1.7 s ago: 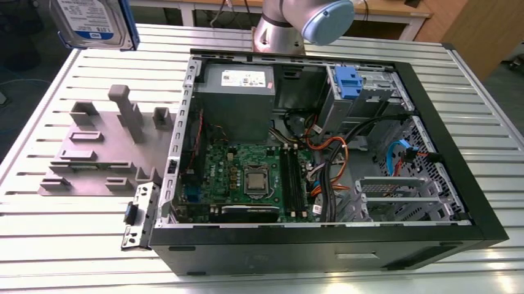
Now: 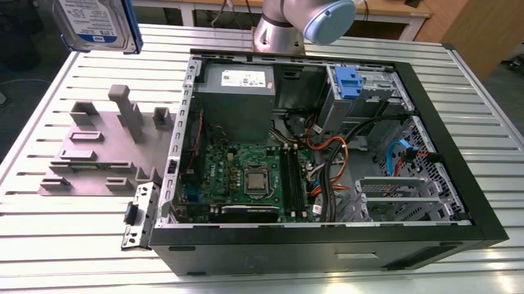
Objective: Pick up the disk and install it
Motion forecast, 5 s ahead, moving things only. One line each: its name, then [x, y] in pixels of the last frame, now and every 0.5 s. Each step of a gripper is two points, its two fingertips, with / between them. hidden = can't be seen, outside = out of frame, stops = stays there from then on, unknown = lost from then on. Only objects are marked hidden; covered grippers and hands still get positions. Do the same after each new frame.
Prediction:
hard disk in blue caddy: [92, 10] [93, 11] [95, 12] [96, 14] [101, 15] [108, 17] [112, 18] [117, 19] [122, 20] [126, 20] [131, 21]

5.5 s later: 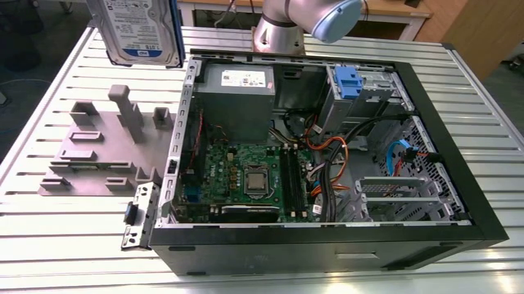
hard disk in blue caddy: [137, 23] [143, 25] [149, 26] [155, 28] [162, 29] [168, 29] [169, 29] [174, 30] [179, 31] [179, 34] [185, 37]
gripper: outside outside outside outside outside/[129, 0] outside/[133, 0] outside/[134, 0] outside/[140, 1] outside/[145, 2] outside/[145, 6] outside/[147, 11]

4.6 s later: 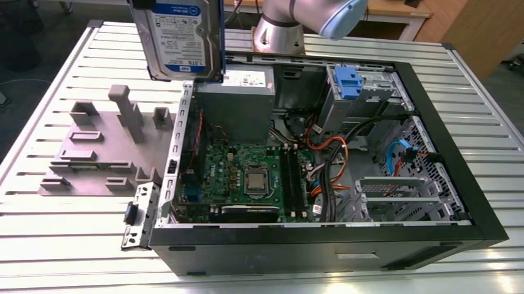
hard disk in blue caddy: [179, 35] [187, 38] [201, 40] [219, 41] [231, 43] [243, 44] [256, 46] [260, 47] [262, 47] [263, 48] [264, 51]
gripper: outside/[145, 7] [155, 0]/[150, 12] [172, 3]/[168, 14] [191, 5]/[188, 16] [208, 7]/[206, 18] [216, 12]/[214, 24] [229, 15]/[227, 27] [236, 16]/[235, 28] stops

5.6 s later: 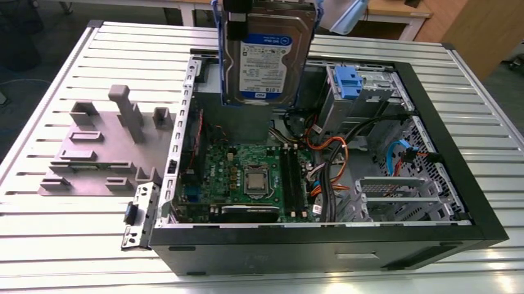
hard disk in blue caddy: [265, 55] [267, 62] [275, 65] [283, 67] [288, 69] [289, 71] [290, 73] [290, 74] [291, 76] [293, 79] [296, 82]
gripper: [237, 24]/[236, 37] [237, 31]/[236, 45] [245, 34]/[244, 48] [254, 36]/[254, 50] [259, 38]/[260, 52] [260, 39]/[260, 53] [260, 39]/[260, 53] [260, 39]/[260, 53] [260, 43]/[260, 58] [260, 50]/[261, 65] [263, 52]/[264, 67]

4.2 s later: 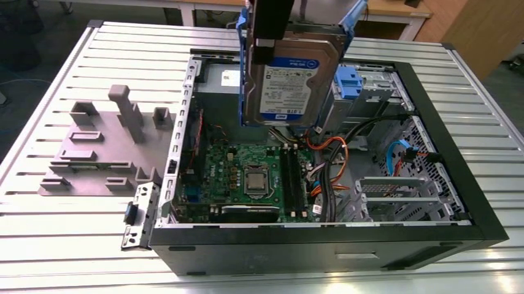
hard disk in blue caddy: [291, 77] [294, 80] [297, 83] [298, 84] [299, 84] [300, 84] [300, 87] [300, 88] [301, 88] [302, 88] [307, 89]
gripper: [260, 46]/[260, 61] [261, 51]/[261, 66] [266, 52]/[267, 67] [268, 52]/[269, 68] [268, 52]/[269, 68] [268, 53]/[269, 68] [269, 58]/[269, 74] [269, 58]/[270, 74] [269, 58]/[270, 74] [270, 58]/[271, 74] [276, 58]/[277, 74]

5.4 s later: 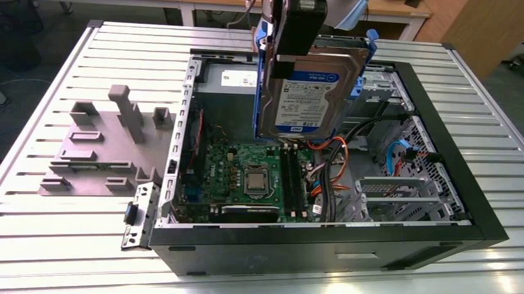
hard disk in blue caddy: [309, 90] [310, 90] [311, 90] [313, 92] [315, 95] [317, 98] [321, 100] [331, 102] [337, 105] [340, 109] [341, 112]
gripper: [278, 58]/[279, 74] [278, 58]/[279, 74] [279, 58]/[280, 74] [279, 58]/[280, 74] [279, 59]/[281, 75] [280, 64]/[282, 80] [286, 69]/[288, 86] [299, 71]/[301, 88] [303, 72]/[306, 89] [305, 77]/[308, 95] [309, 85]/[313, 103]

